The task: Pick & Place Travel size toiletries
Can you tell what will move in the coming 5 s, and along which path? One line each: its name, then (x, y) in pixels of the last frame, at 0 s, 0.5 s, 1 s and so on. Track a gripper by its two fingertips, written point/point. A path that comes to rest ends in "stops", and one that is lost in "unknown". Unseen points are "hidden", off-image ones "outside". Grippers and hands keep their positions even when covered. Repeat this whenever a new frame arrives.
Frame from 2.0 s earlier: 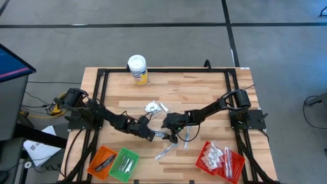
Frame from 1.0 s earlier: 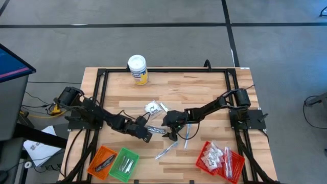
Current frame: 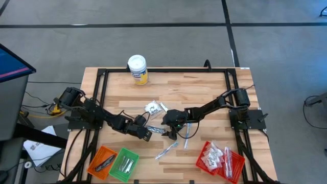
robot's left gripper: (148, 132)/(148, 132) (149, 130)/(149, 130) (148, 129)/(148, 129) (150, 128)/(150, 128) (149, 128)/(149, 128) (149, 127)/(149, 127) (149, 127)/(149, 127) (150, 128)/(150, 128) (152, 125)/(152, 125) (152, 128)/(152, 128) (152, 130)/(152, 130)

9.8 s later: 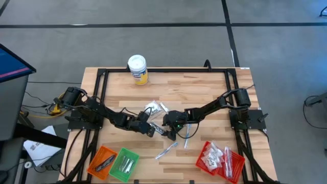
robot's left gripper: (152, 127)/(152, 127) (151, 128)/(151, 128) (153, 127)/(153, 127) (153, 126)/(153, 126) (152, 127)/(152, 127) (152, 127)/(152, 127) (155, 127)/(155, 127) (154, 129)/(154, 129) (155, 126)/(155, 126) (156, 133)/(156, 133) (157, 133)/(157, 133)

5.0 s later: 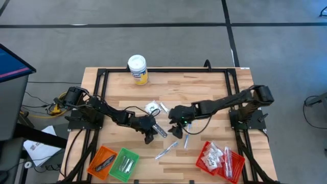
dark comb in clear wrapper: (159, 130) (178, 127) (180, 126) (181, 127) (182, 127) (182, 127) (183, 123) (185, 118) stops
robot's left gripper: (157, 133)/(157, 133) (166, 138)/(166, 138) (169, 131)/(169, 131) (173, 126)/(173, 126) (173, 129)/(173, 129) (177, 134)/(177, 134) (176, 128)/(176, 128) (182, 118)/(182, 118) (181, 118)/(181, 118) (180, 121)/(180, 121) (180, 124)/(180, 124)
robot's right gripper: (168, 131)/(170, 124) (183, 138)/(183, 137) (185, 136)/(185, 136) (182, 134)/(182, 134) (181, 134)/(181, 134) (179, 136)/(179, 136) (185, 128)/(185, 128) (189, 119)/(189, 119) (193, 115)/(193, 115) (193, 123)/(193, 121) (193, 127)/(194, 123)

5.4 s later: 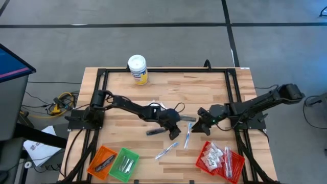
wrapped blue and white toothbrush: (167, 151) (167, 151) (167, 151) (168, 149) (169, 147) (171, 145) (174, 136) (172, 134) (170, 132) stops
robot's left gripper: (180, 131)/(180, 131) (170, 144)/(170, 144) (163, 149)/(164, 152) (162, 148)/(164, 155) (158, 151)/(160, 156) (162, 148)/(162, 148) (164, 139)/(164, 139) (165, 136)/(165, 137) (167, 133)/(167, 133) stops
robot's right gripper: (191, 131)/(192, 128) (188, 129)/(188, 128) (187, 126)/(187, 125) (187, 126)/(187, 125) (187, 127)/(187, 126) (188, 131)/(187, 128) (181, 131)/(180, 123) (177, 139)/(176, 131) (179, 135)/(179, 127) (178, 136)/(178, 127) (178, 133)/(178, 129)

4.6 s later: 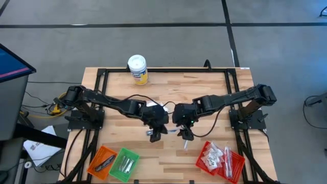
wrapped blue and white toothbrush: (169, 131) (168, 130) (163, 129) (156, 115) (158, 91) (161, 85) (160, 85) stops
robot's left gripper: (167, 132)/(167, 132) (167, 131)/(167, 132) (167, 115)/(167, 120) (150, 88)/(152, 95) (150, 84)/(151, 90) (157, 79)/(158, 86) (161, 82)/(162, 88) (160, 87)/(159, 95) (162, 84)/(161, 93) (164, 83)/(164, 89) (164, 86)/(164, 87)
robot's right gripper: (178, 136)/(177, 127) (178, 132)/(178, 130) (173, 131)/(173, 130) (162, 120)/(162, 119) (164, 96)/(164, 95) (162, 92)/(162, 91) stops

